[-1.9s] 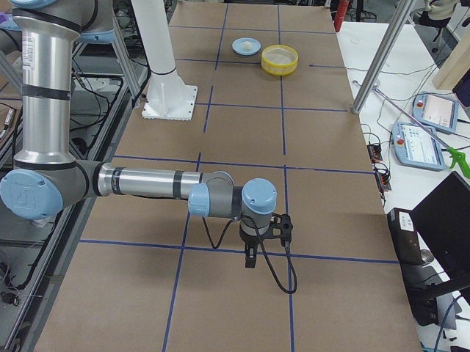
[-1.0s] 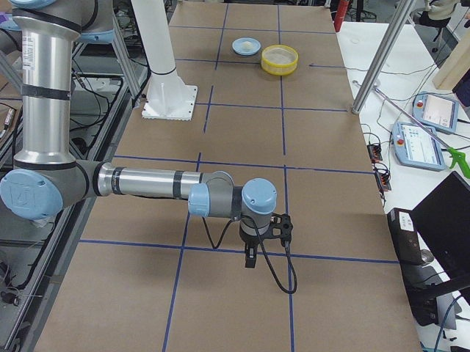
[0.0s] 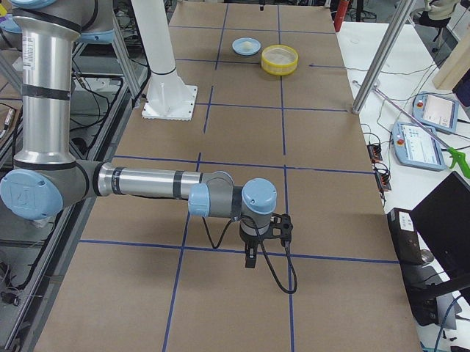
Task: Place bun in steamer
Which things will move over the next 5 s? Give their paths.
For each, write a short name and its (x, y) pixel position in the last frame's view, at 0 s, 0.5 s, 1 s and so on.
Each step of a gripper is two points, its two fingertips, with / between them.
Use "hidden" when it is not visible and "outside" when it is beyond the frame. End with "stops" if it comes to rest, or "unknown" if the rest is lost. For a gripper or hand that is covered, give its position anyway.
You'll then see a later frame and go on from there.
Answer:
white bun: (247, 45) (247, 45) (247, 45) (247, 45) (247, 45) (247, 45) (247, 45) (251, 46) (264, 47) (276, 48) (283, 50)
robot's left gripper: (262, 10)/(260, 14) (260, 26)/(258, 32) (252, 38)/(251, 44) (248, 44)/(247, 51) (248, 47)/(247, 53) (248, 49)/(247, 53) (247, 49)/(247, 52) (249, 48)/(248, 50) (263, 38)/(262, 40) (280, 45)/(280, 47) (281, 58)/(282, 60)

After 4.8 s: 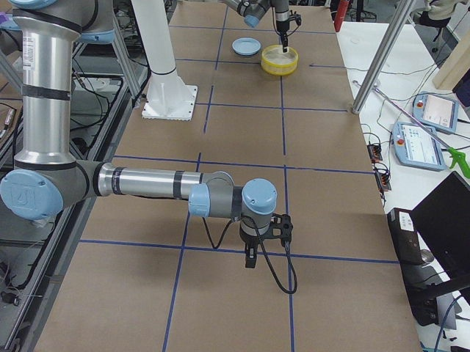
white bun: (284, 49) (282, 53) (279, 56) stops
robot's left gripper: (283, 55)/(283, 57) (279, 60)/(280, 62) (278, 60)/(278, 62) (277, 60)/(278, 63) (277, 59)/(278, 63) (276, 51)/(278, 59) (276, 26)/(275, 33) outside/(260, 5) outside stops

